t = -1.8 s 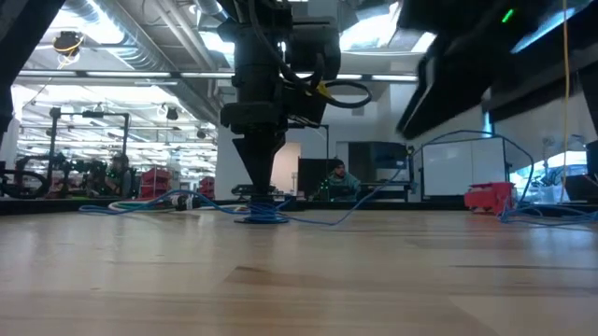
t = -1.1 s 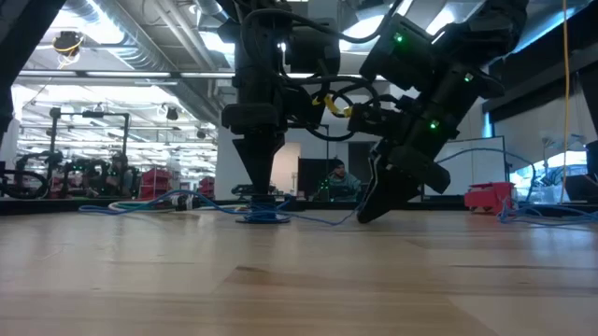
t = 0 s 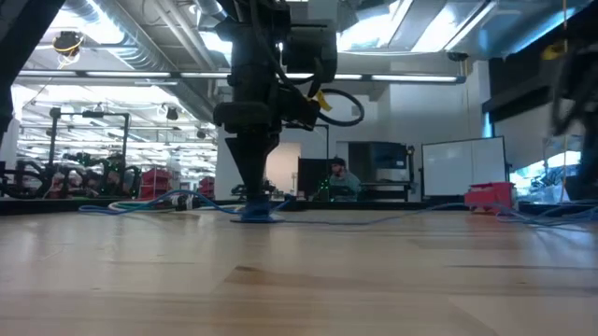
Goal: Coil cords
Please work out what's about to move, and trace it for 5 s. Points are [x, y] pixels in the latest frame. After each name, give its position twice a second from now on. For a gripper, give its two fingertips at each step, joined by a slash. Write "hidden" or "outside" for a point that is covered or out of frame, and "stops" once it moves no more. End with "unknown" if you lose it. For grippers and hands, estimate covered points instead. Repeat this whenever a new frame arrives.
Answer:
blue cable: [453, 212] [453, 212] [453, 209] [458, 213] [453, 208] [458, 209] [470, 212] stops
robot's right gripper: [579, 178]/[579, 177] [574, 141]/[571, 142] [475, 114]/[465, 120] [380, 188]/[373, 184] [356, 213]/[354, 211] [445, 223]/[445, 223] [588, 205]/[588, 205] outside [497, 118]/[487, 121] [578, 146]/[572, 145] [458, 86]/[459, 96]

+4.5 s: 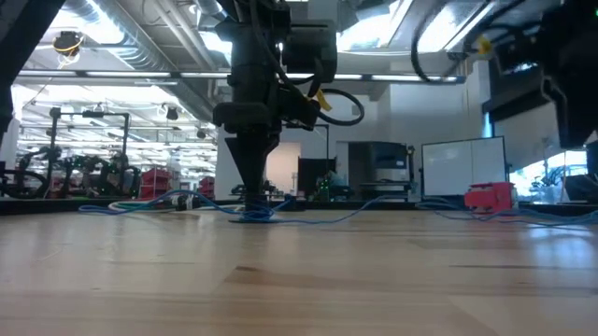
blue cable: [472, 213] [469, 210] [465, 207] [463, 206] [468, 209] [473, 211] [477, 214] [481, 215] [484, 216] stops
robot's right gripper: [578, 146]/[572, 145] [458, 86]/[459, 96] [473, 125]/[475, 128] [371, 162]/[370, 155] [343, 220]/[341, 214] [354, 238]/[353, 238] [424, 239]/[423, 239] [579, 222]/[579, 222] [589, 190]/[579, 183] [415, 186]/[411, 178] [403, 230]/[398, 225]

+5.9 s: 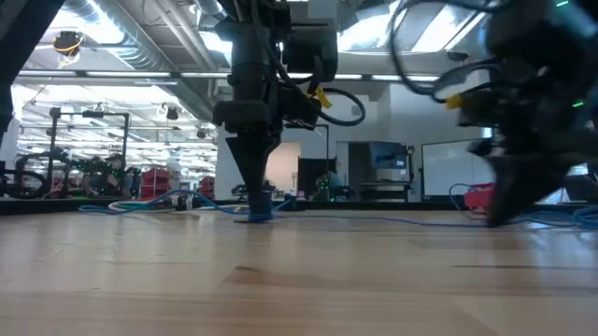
black spool: [259, 207] [263, 196] [254, 203] [248, 208] [249, 208] [257, 206] [273, 201] [288, 195] [325, 195] [348, 195] [392, 196]
blue cable: [495, 218] [505, 216] [502, 218] [500, 220] [500, 220] [505, 221] [517, 221] [530, 222] [526, 221] [523, 220] [531, 222]
robot's left gripper: [256, 192]/[256, 192] [247, 191]/[247, 191] [253, 193]/[253, 193] [253, 193]/[253, 193] [255, 192]/[255, 192] [263, 192]/[263, 192] [265, 191]/[265, 191] [262, 190]/[262, 190] [274, 176]/[274, 177] [299, 178]/[299, 178] [317, 180]/[317, 180]
robot's right gripper: [505, 237]/[505, 236] outside outside [457, 169]/[448, 166] [398, 230]/[389, 224] [416, 244]/[414, 243] [535, 251]/[534, 251] outside outside outside [568, 112]/[541, 132]

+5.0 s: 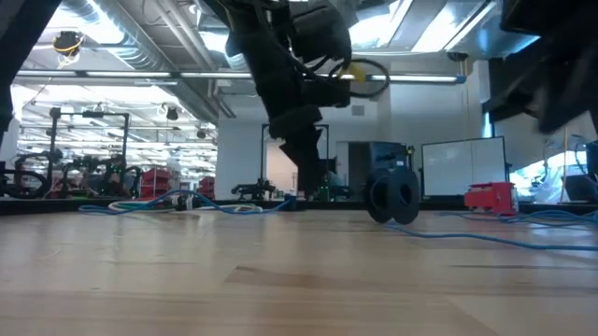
black spool: [392, 196] [393, 195] [378, 189] [390, 208] [390, 209] [390, 209] [380, 209] [367, 209] [352, 209] [346, 209] [340, 209]
blue cable: [531, 222] [531, 222] [529, 221] [528, 221] [528, 221] [528, 221] [526, 221] [524, 222] [521, 222] stops
robot's left gripper: [317, 180]/[317, 180] [357, 173]/[357, 173] [375, 163]/[375, 163] [376, 163]/[376, 163] [392, 150]/[392, 150] [379, 184]/[379, 184] [374, 189]/[374, 189] [368, 173]/[368, 173] [357, 193]/[357, 193] [345, 199]/[345, 199] [345, 198]/[345, 198]
robot's right gripper: [568, 112]/[541, 132] [424, 173]/[423, 167] [392, 201]/[393, 193] [433, 207]/[430, 196] [450, 190]/[441, 186] [432, 187]/[429, 180] [397, 208]/[400, 198] [417, 198]/[415, 191] [382, 197]/[387, 190] [400, 183]/[398, 182] [344, 215]/[346, 212]

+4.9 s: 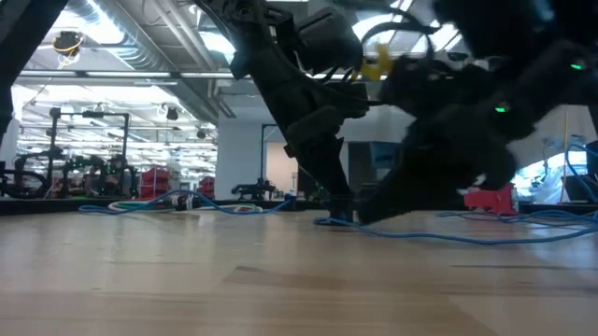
robot's left gripper: [345, 198]/[345, 198] [341, 200]/[341, 200] [338, 201]/[338, 201] [331, 200]/[331, 200] [337, 191]/[337, 191] [336, 159]/[336, 159] [327, 114]/[327, 114] [261, 84]/[261, 84] [213, 75]/[213, 75] [185, 83]/[185, 82] [178, 82]/[177, 82]
robot's right gripper: [358, 211]/[359, 208] [327, 225]/[333, 222] [355, 238]/[356, 237] [448, 243]/[447, 242] [453, 235]/[445, 225] [437, 154]/[423, 149] [417, 109]/[405, 110] [418, 72]/[412, 80] [432, 63]/[428, 75] [450, 67]/[446, 78] [451, 83]/[448, 89]

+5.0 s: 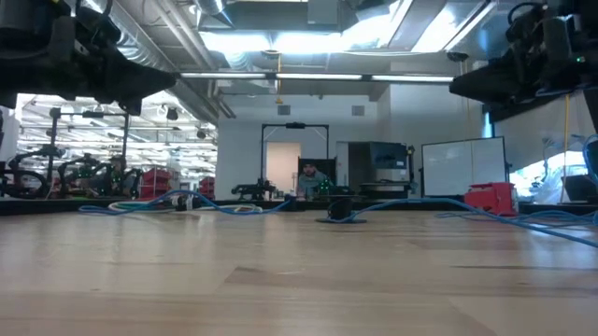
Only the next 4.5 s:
robot's left gripper: [178, 82]/[177, 82] [174, 78]/[174, 78] [172, 76]/[172, 76] [172, 81]/[171, 81] [162, 71]/[162, 71] [160, 84]/[160, 84] stops
robot's right gripper: [451, 83]/[448, 89] [466, 74]/[466, 74] [463, 83]/[463, 84] stops

